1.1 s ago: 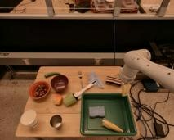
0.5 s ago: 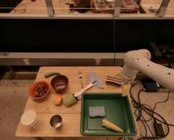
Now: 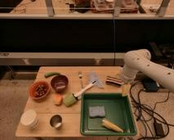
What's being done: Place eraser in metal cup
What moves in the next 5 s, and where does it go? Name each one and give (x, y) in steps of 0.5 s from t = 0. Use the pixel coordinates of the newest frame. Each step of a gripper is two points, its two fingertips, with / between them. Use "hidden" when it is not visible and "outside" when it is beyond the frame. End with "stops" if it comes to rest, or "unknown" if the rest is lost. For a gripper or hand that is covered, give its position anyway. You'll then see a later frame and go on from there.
striped eraser: (114, 81) (114, 81) (114, 81) (114, 81) (114, 81) (114, 81) (114, 81) (114, 81) (110, 79) (101, 79) (88, 87)
robot's right gripper: (123, 93)/(116, 77) (123, 94)/(116, 77) (123, 94)/(116, 77) (120, 88)/(114, 72) (116, 84)/(111, 69) (115, 83)/(111, 69) (118, 84)/(115, 71) (117, 84)/(115, 78) (115, 77)/(115, 76) (105, 74)/(105, 73) (92, 82)/(91, 81)

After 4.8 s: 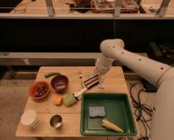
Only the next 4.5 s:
striped eraser: (92, 81) (82, 95) (81, 96) (71, 100) (60, 108) (56, 114) (55, 116) (54, 118) (53, 119) (52, 120)
robot's right gripper: (96, 78)/(95, 77) (84, 90)/(83, 89) (83, 91)/(82, 90) (75, 94)/(74, 93) (63, 102)/(62, 101) (58, 107)/(57, 106) (55, 110)/(54, 109) (55, 111)/(53, 111) (60, 114)/(47, 111) (63, 115)/(41, 111)

